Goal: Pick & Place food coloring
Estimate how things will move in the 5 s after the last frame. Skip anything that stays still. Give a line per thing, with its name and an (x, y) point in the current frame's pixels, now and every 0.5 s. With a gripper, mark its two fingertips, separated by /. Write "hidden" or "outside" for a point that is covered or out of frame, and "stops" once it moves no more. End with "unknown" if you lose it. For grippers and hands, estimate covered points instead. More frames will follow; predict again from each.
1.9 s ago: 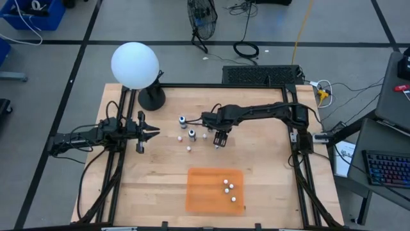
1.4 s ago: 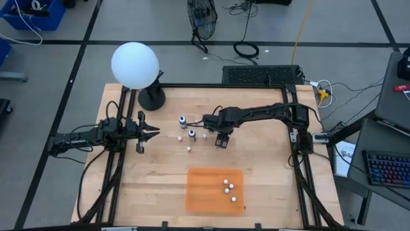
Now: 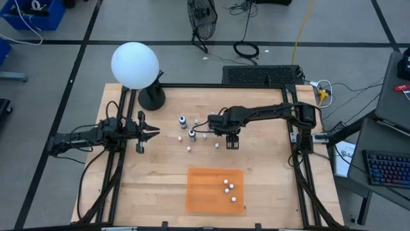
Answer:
robot's right gripper: (232, 136)/(232, 129) (231, 134)/(229, 128) (231, 136)/(229, 129) (223, 141)/(221, 134) (216, 145)/(214, 138) (215, 149)/(213, 143) (218, 149)/(216, 143) (218, 149)/(217, 143) (218, 147)/(217, 145) (221, 156)/(221, 154) (232, 178)/(232, 176)

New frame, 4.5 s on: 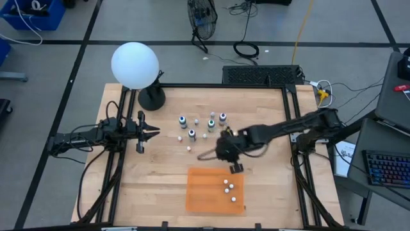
robot's left gripper: (161, 129)/(161, 132) (161, 129)/(161, 132) (161, 129)/(161, 132) (161, 129)/(161, 132) (161, 129)/(161, 132) (161, 129)/(161, 132) (161, 129)/(161, 132) (161, 129)/(161, 132) (161, 129)/(161, 132) (157, 118)/(158, 121) (157, 118)/(158, 121)
robot's right gripper: (221, 156)/(221, 154) (232, 178)/(232, 176) (233, 181)/(232, 179) (233, 183)/(232, 176) (235, 160)/(234, 153) (236, 134)/(235, 127) (232, 136)/(231, 130) (231, 138)/(230, 132) (231, 139)/(231, 137) (226, 145)/(225, 143) (225, 147)/(224, 145)

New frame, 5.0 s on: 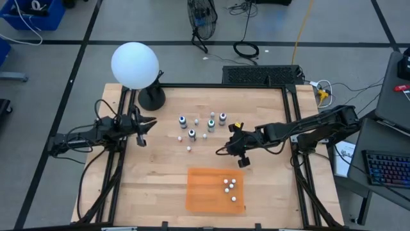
robot's left gripper: (157, 118)/(158, 121) (159, 122)/(159, 125) (162, 119)/(163, 121) (187, 130)/(188, 140) (217, 143)/(218, 156) (218, 137)/(219, 148) (219, 138)/(220, 148) (219, 142)/(219, 145) (217, 142)/(218, 144) (218, 141)/(218, 144) (208, 133)/(207, 136)
robot's right gripper: (225, 147)/(224, 145) (223, 148)/(222, 146) (222, 148)/(222, 146) (221, 148)/(220, 146) (218, 144)/(217, 142) (217, 144)/(216, 141) (217, 144)/(216, 142) (217, 143)/(217, 141) (219, 143)/(219, 136) (227, 142)/(227, 136) (208, 131)/(209, 124)

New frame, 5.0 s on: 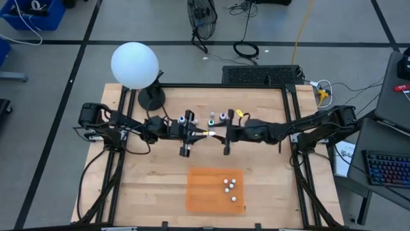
small yellow food coloring bottle: (209, 133) (210, 135) (210, 135) (210, 135) (210, 135) (210, 136) (214, 140) (221, 147) hidden hidden hidden
robot's right gripper: (208, 131)/(209, 124) (208, 134)/(208, 128) (211, 137)/(211, 131) (211, 135)/(211, 131) (211, 135)/(211, 131) (211, 136)/(211, 130) (209, 139)/(209, 137) (221, 148)/(221, 146) (228, 174)/(228, 172) (226, 177)/(226, 175) (226, 176)/(225, 174)

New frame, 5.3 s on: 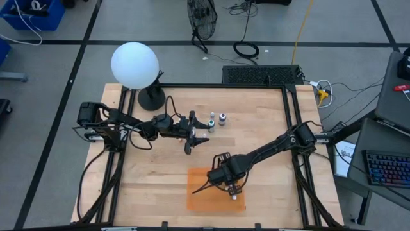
robot's left gripper: (211, 128)/(210, 139) (212, 128)/(210, 139) (212, 129)/(210, 140) (212, 129)/(210, 140) (210, 121)/(210, 132) (198, 117)/(199, 127) (196, 123)/(197, 134) (193, 105)/(198, 114) (206, 95)/(211, 102) (210, 106)/(214, 114) (212, 108)/(215, 116)
robot's right gripper: (226, 177)/(225, 173) (225, 176)/(224, 171) (231, 170)/(231, 164) (252, 146)/(251, 141) (257, 128)/(257, 122) (258, 117)/(259, 113) stops

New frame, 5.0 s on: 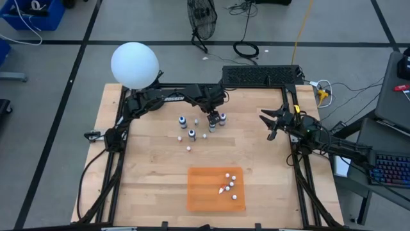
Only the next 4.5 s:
robot's left gripper: (212, 108)/(215, 116) (210, 107)/(213, 115) (212, 104)/(216, 112) (213, 113)/(214, 123) (213, 114)/(214, 124) (214, 115)/(215, 126) (214, 118)/(215, 128) (214, 120)/(214, 130) (212, 119)/(213, 129) (213, 123)/(214, 129)

